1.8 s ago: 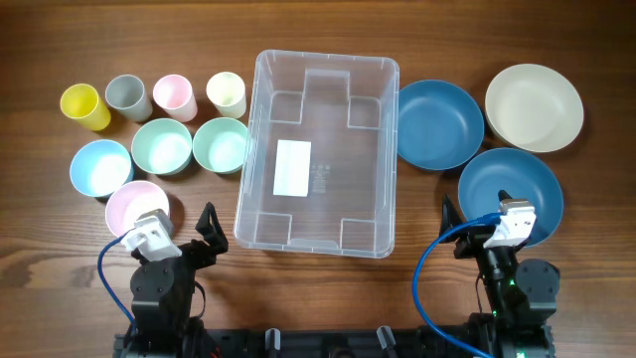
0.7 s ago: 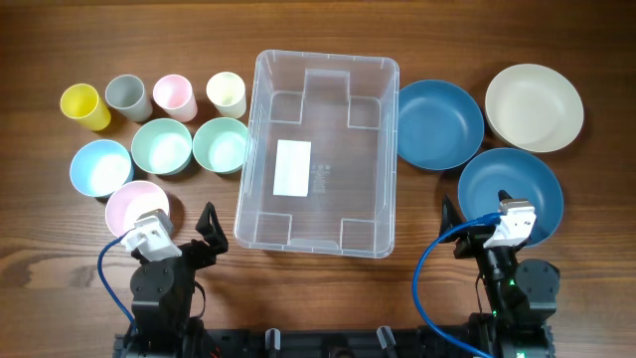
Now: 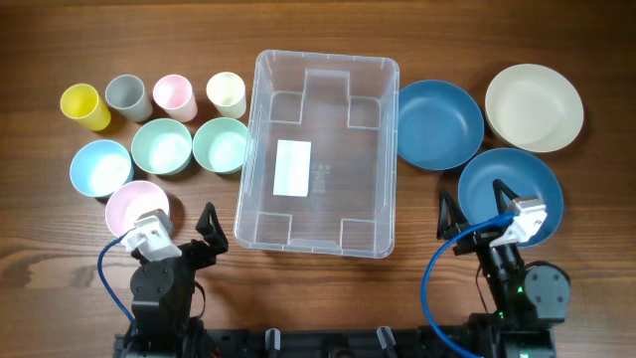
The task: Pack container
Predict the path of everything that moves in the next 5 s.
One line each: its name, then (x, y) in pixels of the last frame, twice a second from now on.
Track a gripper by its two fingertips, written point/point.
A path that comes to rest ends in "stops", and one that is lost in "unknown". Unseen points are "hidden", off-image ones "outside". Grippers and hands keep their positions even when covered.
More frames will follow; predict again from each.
large dark blue bowl: (511, 197) (511, 197) (511, 197) (511, 198) (503, 195) (427, 147) (350, 99) (329, 108) (323, 132) (317, 151) (317, 151)
large cream bowl: (534, 107) (534, 107) (534, 107) (534, 107) (535, 105) (535, 105) (535, 105) (535, 105) (535, 105) (536, 101) (545, 79)
robot's right gripper: (445, 188)/(494, 182) (453, 112)/(503, 123) (532, 161)/(563, 205) (521, 215)/(537, 249) (520, 244)/(520, 244) (529, 175)/(529, 175) (397, 99)/(397, 99) (361, 97)/(361, 97) (368, 88)/(391, 91) (559, 90)/(579, 115) (545, 135)/(561, 163)

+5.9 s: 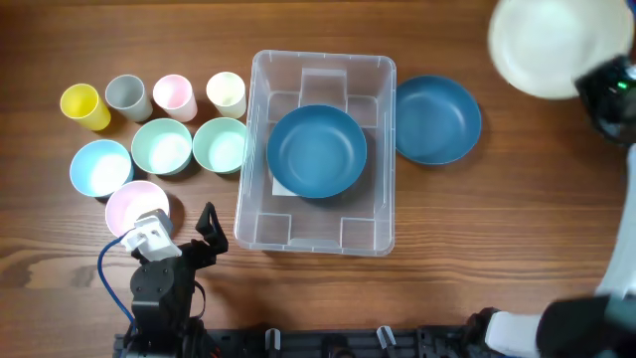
large cream bowl: (560, 40) (411, 108) (321, 149) (321, 149) (321, 149) (321, 149) (321, 149) (321, 149) hidden hidden hidden
large dark blue bowl: (436, 119) (436, 119) (436, 119) (436, 119) (437, 119) (448, 106) (425, 84) (336, 126) (322, 151) stops
robot's left gripper: (164, 219)/(209, 205) (164, 219)/(209, 205) (164, 219)/(209, 205) (164, 219)/(209, 205) (164, 219)/(209, 205) (164, 219)/(209, 205) (164, 219)/(209, 205) (164, 219)/(209, 205) (165, 219)/(210, 205) (179, 214)/(222, 205) (186, 219)/(227, 206)
robot's right gripper: (570, 79)/(570, 80) (377, 120)/(377, 120) (382, 103)/(426, 108) (474, 109)/(509, 131) (469, 150)/(470, 151) (485, 148)/(485, 148) (480, 106)/(481, 106) (370, 146)/(391, 149) (449, 88)/(496, 114) (545, 88)/(574, 134) (545, 86)/(572, 132)

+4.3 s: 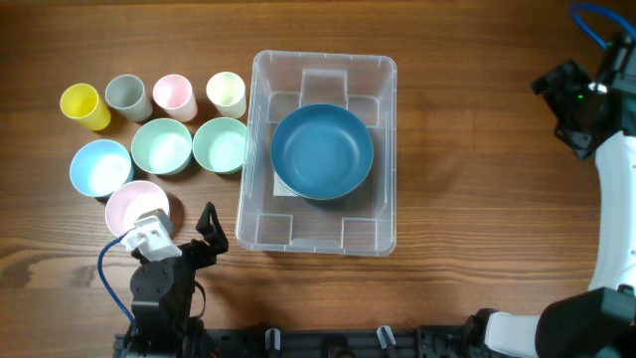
large dark blue bowl: (322, 151) (322, 151) (322, 151) (322, 151) (322, 150) (324, 142) (325, 135) (326, 129) stops
robot's left gripper: (165, 218)/(210, 205) (187, 221)/(228, 210) (178, 199)/(222, 185) (207, 141)/(254, 143) (302, 162)/(343, 175) (320, 202)/(325, 204) (321, 203)/(322, 204) (316, 186)/(328, 189) (233, 172)/(286, 172) (83, 222)/(117, 181) (127, 252)/(139, 227)
robot's right gripper: (545, 87)/(576, 131) (544, 88)/(572, 134) (542, 80)/(565, 128) stops

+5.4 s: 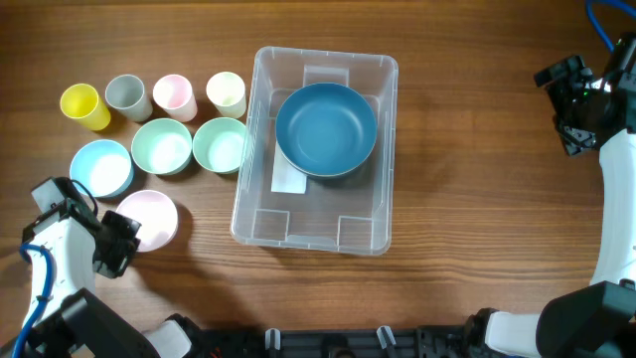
small pink bowl: (146, 221) (179, 171) (254, 159) (338, 192) (343, 205) stops
small light blue bowl: (101, 168) hidden hidden (101, 168) (101, 168) (101, 168) (102, 168) (104, 171) (113, 172) (160, 145) (347, 190)
robot's left gripper: (136, 249)/(136, 249) (126, 213)/(126, 213) (252, 159)/(252, 159) (320, 196)/(320, 196) (286, 174)/(325, 182) (81, 199)/(110, 165) (92, 209)/(110, 184) (90, 206)/(99, 193) (97, 214)/(97, 214) (144, 151)/(144, 151) (316, 185)/(317, 185)

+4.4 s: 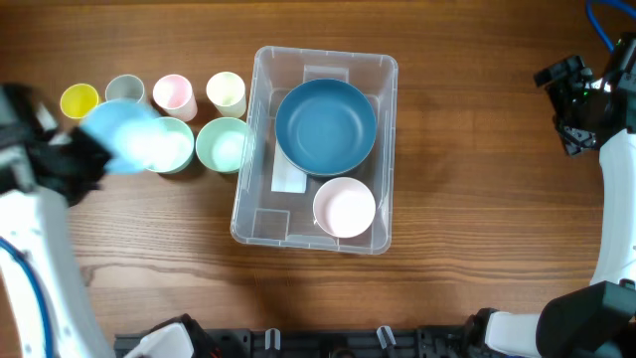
small light blue bowl: (122, 136) (309, 181) (344, 203) (344, 207) (344, 207) (344, 207) (344, 207) (344, 207) hidden hidden hidden
small mint green bowl: (164, 145) (164, 145) (164, 145) (164, 145) (161, 145) (157, 144) (264, 171) (348, 196) (344, 206) stops
small mint green bowl: (225, 145) (225, 145) hidden (225, 145) (227, 145) (231, 145) (231, 145) (231, 145) (231, 145) (231, 145) (212, 150)
robot's left gripper: (104, 163)/(104, 163) (304, 170)/(304, 170) (289, 182)/(324, 187) (137, 154)/(169, 130) (153, 169)/(159, 164) (140, 166)/(140, 166) (272, 145)/(272, 145) (317, 194)/(332, 196) (193, 161)/(227, 147) (206, 169)/(222, 160) (191, 170)/(191, 170)

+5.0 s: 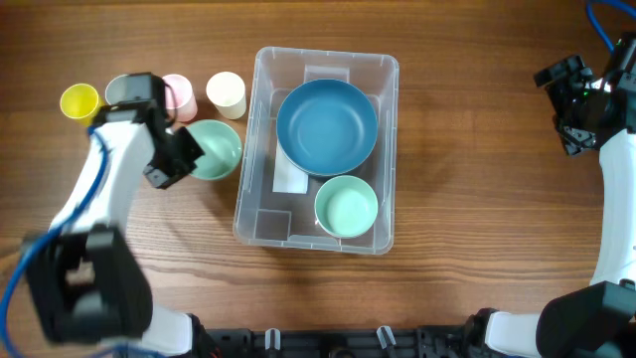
small mint green bowl: (212, 150) (285, 169) (328, 188) (347, 205) stops
yellow cup: (85, 106) (85, 106) (85, 106) (85, 106) (85, 106) (85, 106) (86, 108) (70, 113) (181, 143) (270, 169) (280, 181)
robot's left gripper: (191, 170)/(191, 170) (226, 161)/(226, 161) (315, 199)/(321, 199) (187, 135)/(226, 117) (53, 131)/(70, 99) (75, 128)/(88, 105) (76, 136)/(88, 116) (59, 137)/(59, 137) (172, 141)/(172, 141) (270, 187)/(270, 187) (260, 194)/(282, 193)

